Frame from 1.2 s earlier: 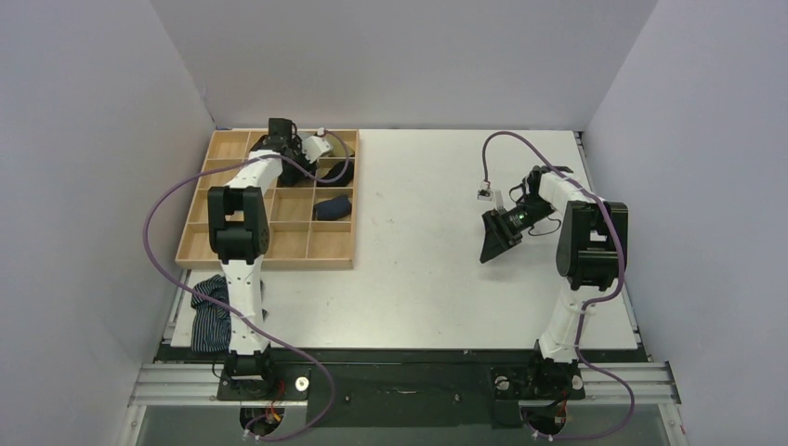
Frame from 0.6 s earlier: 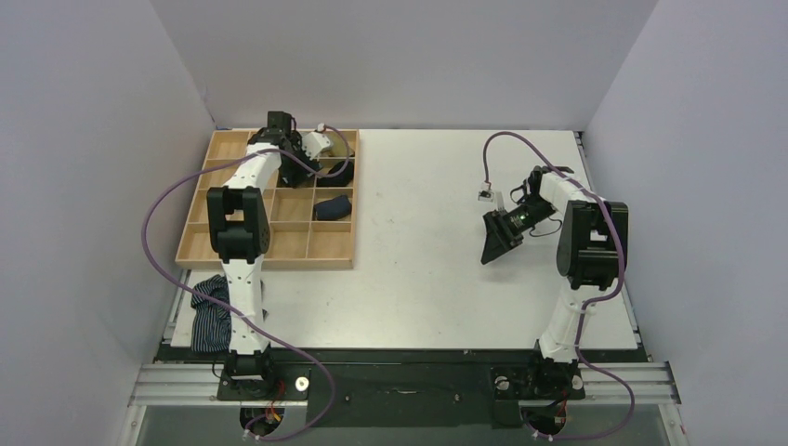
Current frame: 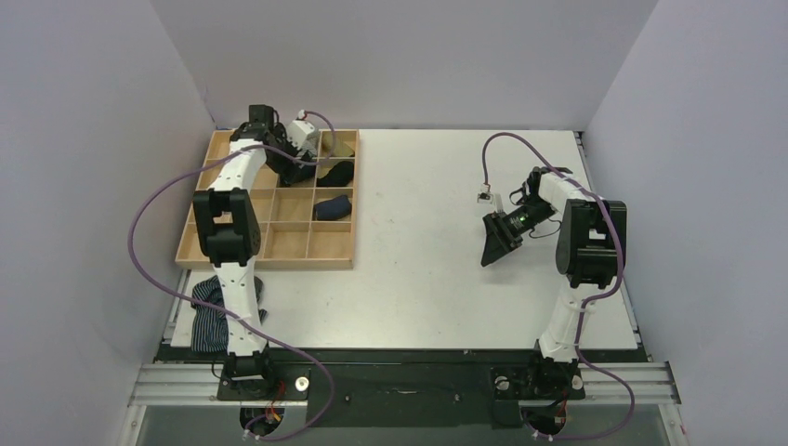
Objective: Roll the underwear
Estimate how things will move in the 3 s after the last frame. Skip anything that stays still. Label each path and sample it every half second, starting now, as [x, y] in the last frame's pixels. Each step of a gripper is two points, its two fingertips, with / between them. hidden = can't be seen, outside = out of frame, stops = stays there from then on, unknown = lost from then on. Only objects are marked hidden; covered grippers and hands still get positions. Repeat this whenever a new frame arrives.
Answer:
robot's left gripper: [280, 161]/[298, 178] [272, 162]/[292, 174] [274, 168]/[295, 181] [267, 158]/[295, 171] [242, 149]/[276, 151] [223, 166]/[260, 162] [220, 174]/[260, 172]
robot's right gripper: [482, 264]/[488, 261] [483, 264]/[489, 261] [484, 264]/[490, 261] [486, 255]/[494, 251] [502, 222]/[526, 212] [530, 183]/[569, 176] [553, 179]/[597, 181]

